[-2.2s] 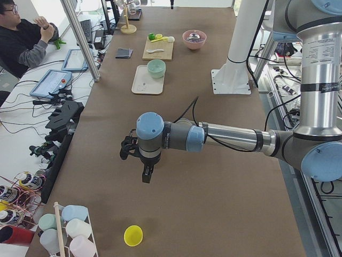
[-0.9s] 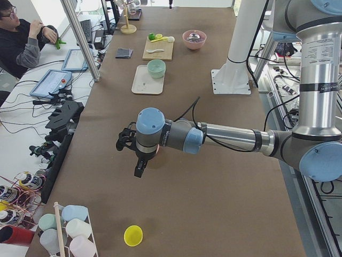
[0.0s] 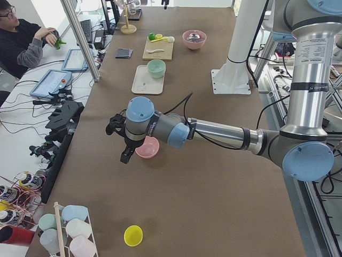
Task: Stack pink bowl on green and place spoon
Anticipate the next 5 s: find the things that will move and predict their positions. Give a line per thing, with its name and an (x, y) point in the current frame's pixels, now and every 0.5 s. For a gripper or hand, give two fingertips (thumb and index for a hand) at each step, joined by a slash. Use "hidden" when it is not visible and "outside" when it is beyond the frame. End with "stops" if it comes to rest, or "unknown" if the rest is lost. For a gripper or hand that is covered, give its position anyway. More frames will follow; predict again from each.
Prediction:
small pink bowl: (147, 147) (147, 147) (147, 147) (147, 147) (147, 147) (147, 145) (146, 134) (151, 109) (156, 81) (159, 62) (158, 63)
hand on the left: (49, 41)/(53, 46) (41, 33)/(42, 35) (32, 25)/(30, 24) (23, 17)/(19, 13) (19, 21)/(15, 17) (14, 25)/(12, 20) stops
hand on the right: (50, 29)/(55, 29) (53, 33)/(59, 34) (57, 36)/(63, 38) (60, 40)/(66, 43) stops
robot's left gripper: (127, 160)/(137, 144) (129, 156)/(139, 141) (134, 161)/(141, 146) (136, 164)/(143, 151) (139, 160)/(144, 151) (142, 156)/(143, 154) (141, 146)/(141, 145) (142, 110)/(142, 109) (157, 80)/(157, 80) (161, 67)/(161, 66) (158, 67)/(158, 67)
robot's right gripper: (165, 7)/(162, 3) (163, 12)/(160, 7) (163, 18)/(161, 14) stops

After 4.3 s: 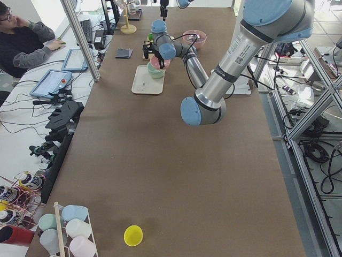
robot's left gripper: (162, 69)/(162, 69) (158, 67)/(158, 66) (159, 68)/(159, 67) (158, 70)/(158, 70) (159, 72)/(159, 71) (159, 71)/(159, 71) (158, 72)/(157, 68) (156, 77)/(156, 67) (146, 94)/(150, 83) (131, 130)/(140, 117) (131, 157)/(141, 140)
robot's right gripper: (163, 19)/(161, 15) (163, 19)/(161, 15) (163, 19)/(161, 15) (163, 19)/(161, 15) (163, 19)/(161, 15) (163, 19)/(161, 15) (163, 19)/(161, 15) (161, 19)/(159, 15) (158, 26)/(157, 22) (157, 38)/(156, 33) (156, 47)/(156, 41)

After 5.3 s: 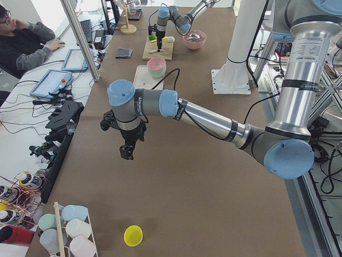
white spoon: (154, 51) (154, 51) (154, 50) (153, 51) (154, 53) (154, 56) (155, 59) (157, 62) (158, 63) stops
robot's left gripper: (131, 158)/(142, 141) (132, 159)/(142, 142) (133, 160)/(143, 143) (133, 160)/(143, 143) (135, 162)/(144, 145) (136, 163)/(145, 145) (136, 164)/(145, 146) (137, 165)/(146, 147) (139, 166)/(147, 148) (146, 170)/(151, 152) (150, 175)/(155, 156)
robot's right gripper: (157, 50)/(156, 44) (157, 51)/(157, 47) (157, 50)/(157, 48) (154, 48)/(154, 47) (150, 47)/(150, 46) (151, 51)/(151, 50) (159, 60)/(159, 58) (159, 62)/(159, 60) (155, 61)/(157, 54) (143, 42)/(145, 35) (144, 18)/(143, 12)

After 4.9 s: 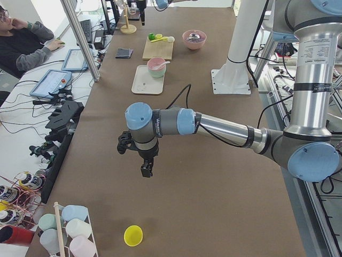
robot's left gripper: (150, 174)/(155, 156) (153, 175)/(159, 156) (154, 174)/(161, 155) (149, 175)/(157, 157) (152, 179)/(159, 161) (153, 181)/(160, 162) stops
robot's right gripper: (142, 23)/(142, 17) (152, 7)/(151, 2) outside outside outside outside (172, 1)/outside (171, 1)/outside stops

